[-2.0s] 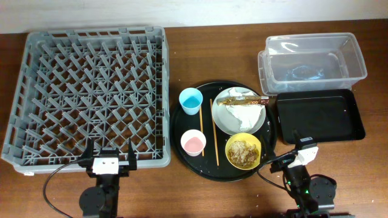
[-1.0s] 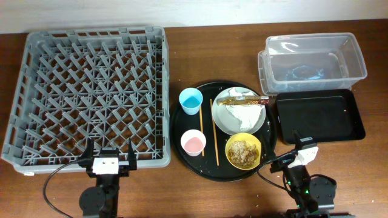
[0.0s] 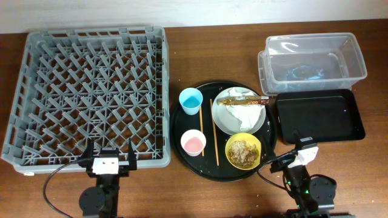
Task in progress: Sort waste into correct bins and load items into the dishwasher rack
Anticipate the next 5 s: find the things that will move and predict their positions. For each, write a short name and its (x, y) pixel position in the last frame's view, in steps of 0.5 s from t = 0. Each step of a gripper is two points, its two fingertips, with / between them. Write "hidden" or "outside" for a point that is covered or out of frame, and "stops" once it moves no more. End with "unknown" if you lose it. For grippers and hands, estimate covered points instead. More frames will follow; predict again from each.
crumpled white napkin: (244, 111) (244, 111) (244, 111) (244, 111) (244, 111) (244, 111) (244, 111) (244, 111) (253, 106) (280, 75) (300, 54)
gold wrapper: (243, 101) (243, 101) (243, 101) (243, 101) (243, 101) (243, 101) (243, 101) (239, 95) (230, 82) (232, 81) (233, 80)
robot's left gripper: (94, 139)/(128, 139) (93, 140)/(127, 139) (90, 134)/(127, 134) (62, 99)/(107, 100) (79, 61)/(117, 66) (92, 67)/(126, 72) stops
robot's right gripper: (263, 135)/(292, 129) (263, 134)/(292, 127) (270, 129)/(304, 119) (275, 89)/(312, 77) (263, 73)/(294, 65) (239, 82)/(269, 79) (228, 100)/(255, 102) (232, 107)/(246, 104) (242, 109)/(242, 109) (258, 66)/(258, 66) (296, 37)/(303, 38)

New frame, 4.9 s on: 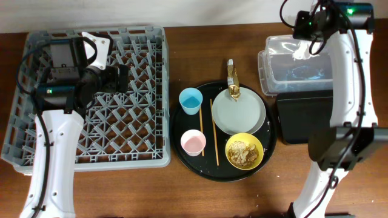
crumpled white napkin: (302, 50) (292, 69) stops
gold wrapper: (233, 80) (233, 80) (233, 80) (233, 80) (237, 81) hidden (298, 42) (296, 41) stops
robot's right gripper: (303, 31)/(304, 32) (259, 53)/(281, 57) (230, 91)/(246, 93) (226, 98)/(239, 99) (236, 94)/(236, 94) (297, 45)/(298, 46) (289, 41)/(304, 62) (273, 69)/(298, 76) (245, 126)/(264, 127) (219, 141)/(233, 139) (225, 148)/(228, 148)

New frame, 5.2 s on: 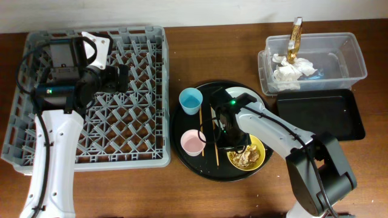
yellow bowl: (246, 152) (247, 130) (290, 106) (301, 103) (304, 94) (305, 95) (258, 116) (247, 146) stops
food scraps: (245, 154) (247, 133) (294, 115) (304, 125) (301, 123) stops
blue cup: (190, 101) (190, 101) (190, 101) (190, 101) (190, 101) (190, 101) (190, 101) (190, 101) (190, 101) (188, 100) (192, 76)
robot's left gripper: (92, 67)/(126, 72) (92, 67)/(126, 72) (92, 67)/(126, 72) (92, 67)/(126, 72) (92, 67)/(126, 72) (92, 67)/(126, 72) (92, 67)/(126, 72) (92, 67)/(126, 71) (98, 66)/(131, 72) (122, 73)/(148, 74) (137, 71)/(158, 71)
robot's right gripper: (226, 151)/(230, 150) (231, 130)/(231, 130) (287, 103)/(287, 103) (298, 101)/(298, 101) (311, 96)/(311, 96) (311, 97)/(311, 97) (245, 103)/(245, 103) (233, 147)/(236, 147) (206, 85)/(230, 85) (194, 95)/(204, 97) (201, 95)/(201, 95)

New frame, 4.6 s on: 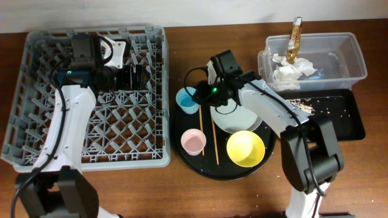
blue cup: (188, 100) (194, 70) (190, 55) (168, 59) (137, 66) (143, 107) (148, 128) (149, 131) stops
pink cup: (193, 142) (193, 142) (193, 142) (193, 142) (193, 142) (193, 142) (193, 142) (197, 138) (191, 89) (179, 61) (166, 67)
robot's left gripper: (125, 76)/(149, 76) (148, 65)/(166, 67) (180, 63)/(178, 72) (173, 59)/(172, 66) (121, 82)/(138, 78) (135, 125)/(154, 124) (134, 119)/(157, 118) (126, 79)/(150, 76) (156, 73)/(174, 72) (174, 61)/(172, 66) (173, 62)/(172, 65)
robot's right gripper: (193, 98)/(199, 99) (215, 68)/(215, 68) (194, 57)/(194, 57) (185, 60)/(195, 58) (204, 66)/(222, 70) (208, 76)/(228, 80) (211, 90)/(230, 95) (198, 140)/(206, 138) (196, 70)/(196, 70) (183, 59)/(183, 59) (169, 67)/(172, 65)

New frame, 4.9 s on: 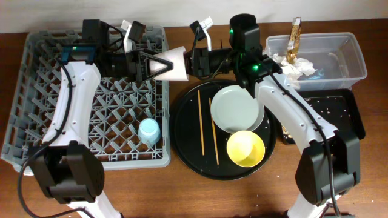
pink cup: (170, 64) (152, 77) (144, 90) (149, 97) stops
grey plate: (238, 110) (238, 110) (238, 110) (238, 110) (238, 110) (238, 110) (241, 112) (201, 91) (130, 47) (118, 42) (119, 49)
robot's left gripper: (174, 61)/(172, 65) (158, 60)/(160, 62) (135, 85)/(154, 88) (139, 87)/(161, 91) (194, 77)/(215, 80) (214, 92)/(228, 94) (216, 97)/(225, 99) (224, 99)/(224, 99) (108, 37)/(108, 37) (86, 32)/(91, 33) (89, 8)/(121, 15)
robot's right gripper: (171, 65)/(172, 65) (186, 61)/(198, 64) (213, 87)/(238, 90) (214, 88)/(240, 91) (290, 45)/(319, 59) (293, 63)/(320, 79) (293, 63)/(320, 80) (293, 65)/(320, 81) (293, 64)/(320, 80) stops

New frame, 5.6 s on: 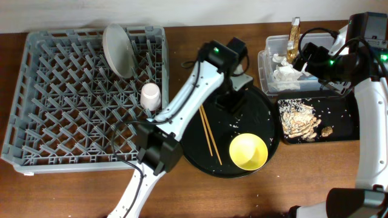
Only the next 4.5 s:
yellow bowl: (249, 151) (249, 151) (198, 94) (144, 36) (131, 39) (136, 45) (143, 47) (150, 65) stops
robot's left gripper: (225, 108)/(241, 116) (236, 134)/(245, 140) (236, 132)/(236, 132) (112, 21)/(112, 21) (128, 37)/(128, 37) (132, 45)/(132, 45) (139, 47)/(139, 47) (158, 47)/(175, 58) (183, 79)/(208, 88) (202, 107)/(214, 109)
robot's right gripper: (293, 62)/(320, 78) (329, 37)/(358, 57) (338, 38)/(369, 58) (332, 40)/(362, 60) (328, 44)/(357, 64) stops

